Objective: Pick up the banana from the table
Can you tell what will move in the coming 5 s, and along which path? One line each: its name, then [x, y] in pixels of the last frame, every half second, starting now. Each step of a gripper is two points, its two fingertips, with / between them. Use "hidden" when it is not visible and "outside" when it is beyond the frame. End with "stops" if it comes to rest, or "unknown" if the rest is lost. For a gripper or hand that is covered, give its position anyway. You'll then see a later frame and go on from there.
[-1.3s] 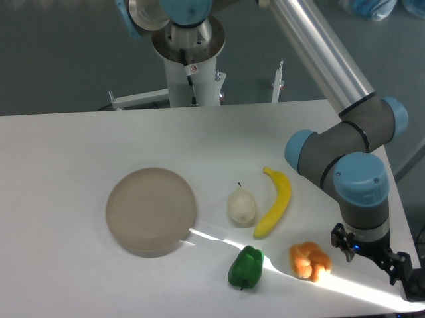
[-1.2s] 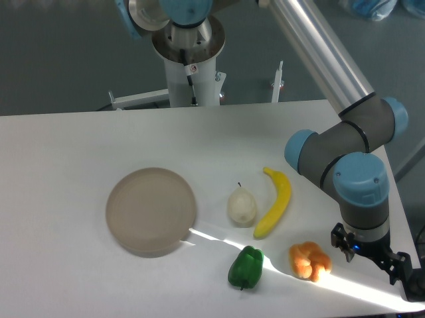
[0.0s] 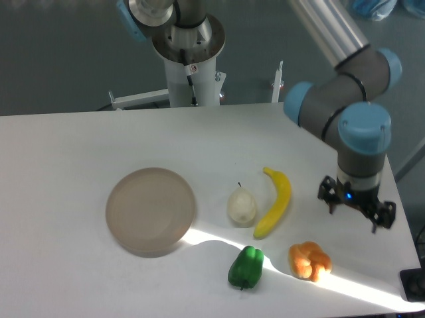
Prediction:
yellow banana: [278, 202] [278, 202] [278, 202] [278, 202] [278, 202] [278, 202] [279, 203] [290, 209] [305, 216] [312, 217] [313, 217]
gripper: [375, 231]/[336, 214] [326, 203]/[290, 190] [307, 202]/[274, 189] [299, 207]/[268, 194] [291, 206]/[270, 198] [289, 206]/[274, 200] [288, 206]/[277, 202] [305, 211]/[293, 206] [324, 222]/[311, 217] [329, 222]/[316, 216] [330, 223]/[317, 217]

